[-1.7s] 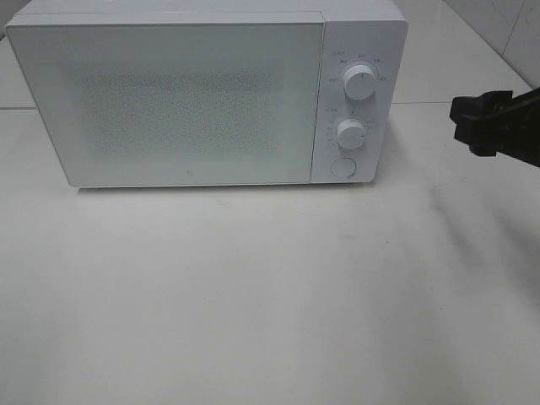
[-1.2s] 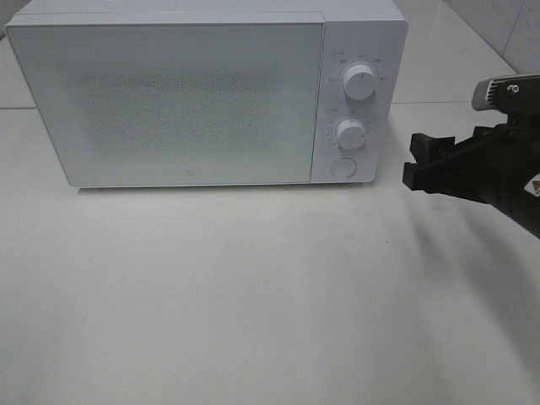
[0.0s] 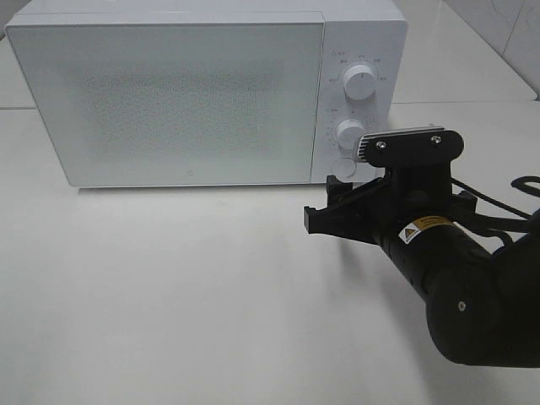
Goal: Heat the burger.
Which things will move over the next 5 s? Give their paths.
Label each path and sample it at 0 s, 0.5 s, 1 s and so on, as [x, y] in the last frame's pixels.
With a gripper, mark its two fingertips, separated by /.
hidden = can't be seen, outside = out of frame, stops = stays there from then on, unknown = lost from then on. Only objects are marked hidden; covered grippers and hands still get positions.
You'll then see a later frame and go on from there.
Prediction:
white microwave door: [175, 105] [175, 105] [175, 105] [175, 105] [175, 105] [175, 105] [175, 105] [175, 105] [175, 105] [172, 117] [143, 150]
right gripper: [370, 181]/[381, 181] [370, 179]/[378, 182] [371, 180]/[376, 185] [372, 180]/[373, 187] [366, 175]/[367, 181] [356, 172]/[356, 178] [351, 169]/[351, 175] [349, 167]/[349, 173] [345, 166]/[345, 172] stops

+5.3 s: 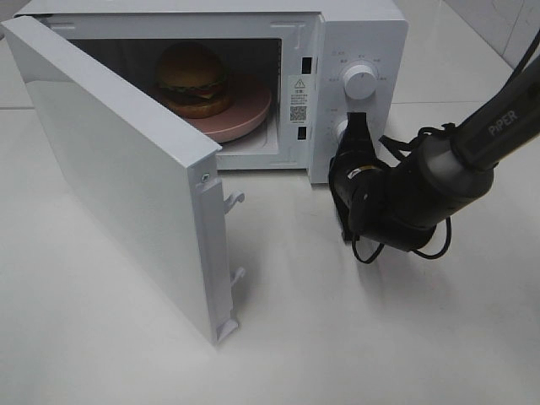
right gripper: [344, 163]/[344, 169] [348, 167]/[348, 174] [351, 172]/[351, 179] [337, 196]/[342, 200] [332, 217]/[341, 221] [349, 228]/[359, 238] [358, 230]/[362, 252] [348, 192]/[355, 227] [326, 163]/[339, 212] [278, 137]/[291, 176] [250, 126]/[262, 165]

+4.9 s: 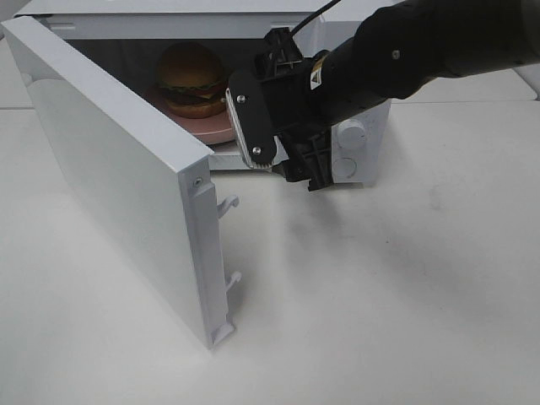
pink plate: [206, 106] [206, 106] [206, 106] [206, 106] [205, 105] [203, 107] [201, 114] [198, 121] [200, 126] [203, 129] [241, 153]
burger: [193, 80] [193, 80] [193, 80] [193, 80] [192, 80] [190, 82] [187, 90] [184, 97] [184, 102] [185, 104] [222, 124]
right gripper: [255, 127]/[267, 165] [233, 125]/[244, 165] [218, 122]/[227, 157] [210, 121]/[216, 150] [210, 123]/[214, 141] [213, 126]/[215, 139] [217, 132]/[220, 143] [221, 138]/[224, 148] [233, 142]/[237, 153] [251, 146]/[254, 157] [292, 171]/[294, 183]

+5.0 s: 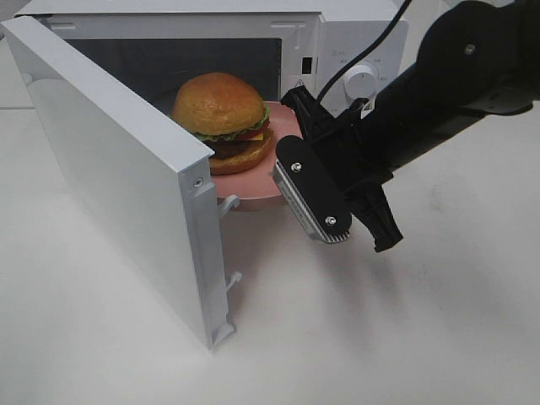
pink plate: [241, 153] [278, 162] [342, 178] [434, 179] [516, 162] [538, 157] hidden hidden hidden hidden hidden
burger: [222, 124] [256, 122] [318, 133] [409, 127] [499, 107] [538, 103] hidden hidden hidden hidden hidden
right gripper: [292, 171]/[294, 183] [335, 189]/[336, 203] [386, 225]/[392, 244] [463, 234]/[470, 256] outside outside outside outside outside outside outside

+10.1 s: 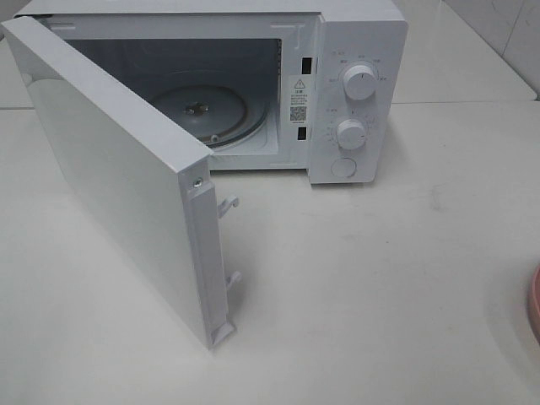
white microwave door: [119, 174] [119, 174] [119, 174] [119, 174] [119, 174] [119, 174] [119, 174] [130, 164] [157, 139] [171, 121] [174, 112]
left gripper: outside outside outside outside outside outside outside [70, 128]/[77, 132] [119, 117]/[127, 120] [163, 102]/[170, 105] [198, 91]/[206, 94]

